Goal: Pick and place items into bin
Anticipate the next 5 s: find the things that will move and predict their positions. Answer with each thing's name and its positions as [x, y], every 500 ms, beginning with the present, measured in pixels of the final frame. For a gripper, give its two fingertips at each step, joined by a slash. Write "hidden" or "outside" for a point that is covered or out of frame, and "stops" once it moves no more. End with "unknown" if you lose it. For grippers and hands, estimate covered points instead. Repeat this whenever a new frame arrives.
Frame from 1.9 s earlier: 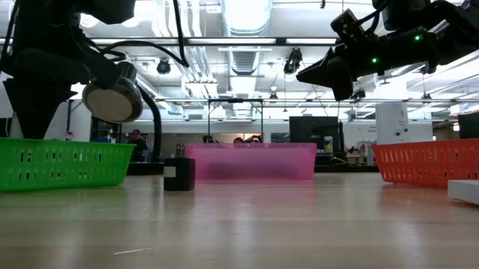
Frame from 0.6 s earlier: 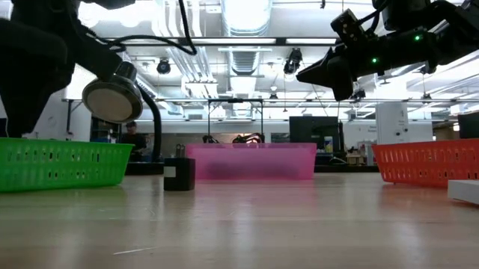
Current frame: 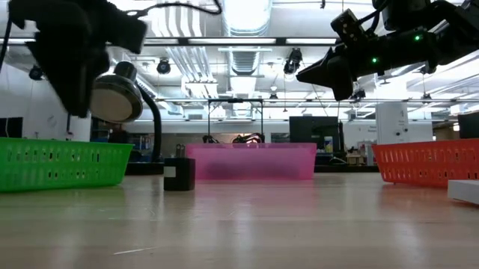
black plug adapter: [180, 173] [180, 173] [180, 173] [180, 173] [180, 173] [180, 173] [180, 173] [188, 163] [196, 134] [170, 134] [143, 119]
robot's left gripper: [90, 114]/[82, 112] [180, 91]/[174, 92] [203, 104]/[199, 104] [201, 126]/[195, 127] [196, 159]/[188, 164] [193, 176]/[185, 184] [194, 176]/[189, 181] [203, 164]/[199, 168] [203, 143]/[202, 143] [187, 138]/[188, 137] [153, 126]/[156, 125]

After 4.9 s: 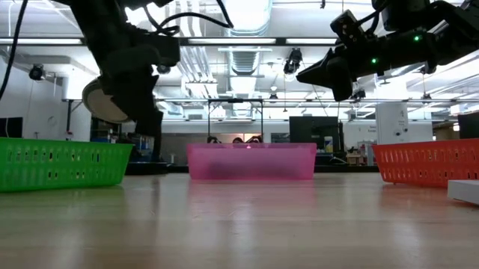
black plug adapter: [149, 121] [121, 113] [96, 111] [83, 133] [83, 140] [83, 146] [76, 161] [75, 167] stops
robot's left gripper: [154, 129]/[157, 129] [129, 117]/[131, 116] [100, 121]/[103, 121] [86, 140]/[89, 142] [87, 144]/[91, 146] [88, 144]/[94, 145] [74, 156]/[81, 159] [76, 156]/[85, 159] [96, 138]/[102, 139] [165, 98]/[165, 98] [216, 29]/[216, 29]

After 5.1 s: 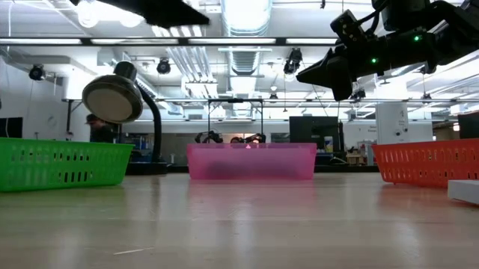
robot's left gripper: [204, 15]/[204, 15] [144, 32]/[144, 32] [120, 49]/[120, 49] [115, 55]/[115, 55] [115, 61]/[115, 61] [116, 63]/[116, 63] [117, 65]/[117, 65] [118, 70]/[118, 70] stops
robot's right gripper: [295, 78]/[296, 77] [296, 86]/[297, 85] [294, 86]/[295, 85] [288, 58]/[283, 60] outside/[318, 22] [398, 38]/[373, 64] outside/[465, 139] outside outside outside outside

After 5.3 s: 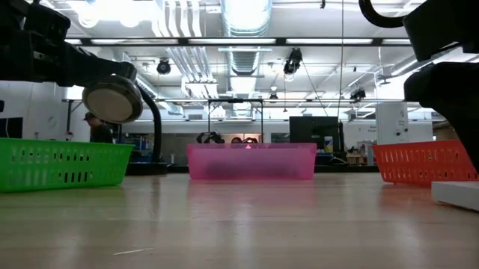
robot's right gripper: outside outside outside/[461, 177] outside/[452, 164] outside outside outside outside outside outside [474, 168]/outside

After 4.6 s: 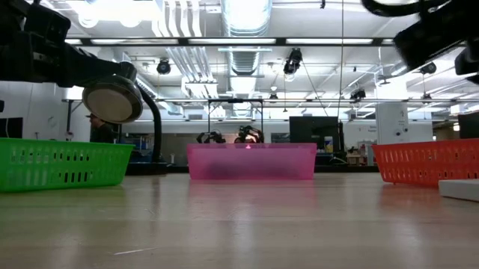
robot's right gripper: outside [471, 168]/outside outside outside outside outside outside outside outside outside outside

